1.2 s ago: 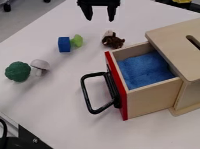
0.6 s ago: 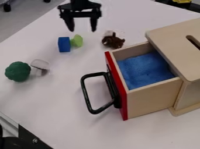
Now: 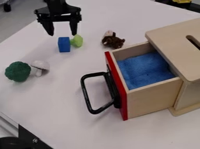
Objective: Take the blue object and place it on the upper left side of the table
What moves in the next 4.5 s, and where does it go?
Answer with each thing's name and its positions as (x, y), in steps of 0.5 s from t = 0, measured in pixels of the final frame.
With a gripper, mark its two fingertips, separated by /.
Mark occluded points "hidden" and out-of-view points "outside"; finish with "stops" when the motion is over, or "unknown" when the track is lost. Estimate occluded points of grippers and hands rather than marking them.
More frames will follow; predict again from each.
blue cube: (64, 44) (64, 44) (64, 44) (64, 44) (58, 32) (51, 17) (52, 11) (53, 17) (52, 21) (51, 21)
black robot gripper: (52, 35)/(74, 35) (49, 41)/(70, 42) (53, 46)/(71, 47) (57, 51)/(71, 51) (52, 40)/(66, 40) (45, 25)/(59, 25) (46, 19)/(59, 19) (47, 24)/(60, 24) (46, 28)/(59, 27) (45, 29)/(62, 28)

